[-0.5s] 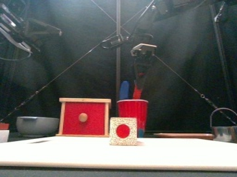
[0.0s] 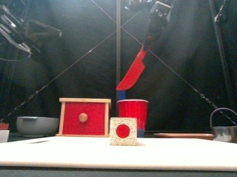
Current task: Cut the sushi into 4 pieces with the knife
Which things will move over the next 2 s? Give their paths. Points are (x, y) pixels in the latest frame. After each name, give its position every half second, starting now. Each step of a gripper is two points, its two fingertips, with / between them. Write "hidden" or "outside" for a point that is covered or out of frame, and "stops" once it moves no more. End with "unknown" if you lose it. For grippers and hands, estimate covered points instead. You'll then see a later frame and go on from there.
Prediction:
red plastic knife: (135, 69) (132, 45) (126, 52) (120, 62) (119, 64)
left gripper: (61, 32)/(60, 36) (60, 29)/(64, 38) (75, 40)/(81, 56) (88, 59)/(92, 73) (94, 67)/(97, 80)
right gripper: (146, 51)/(144, 49) (152, 32)/(154, 34) (153, 42)/(154, 44) (146, 50)/(149, 52) (145, 52)/(147, 54)

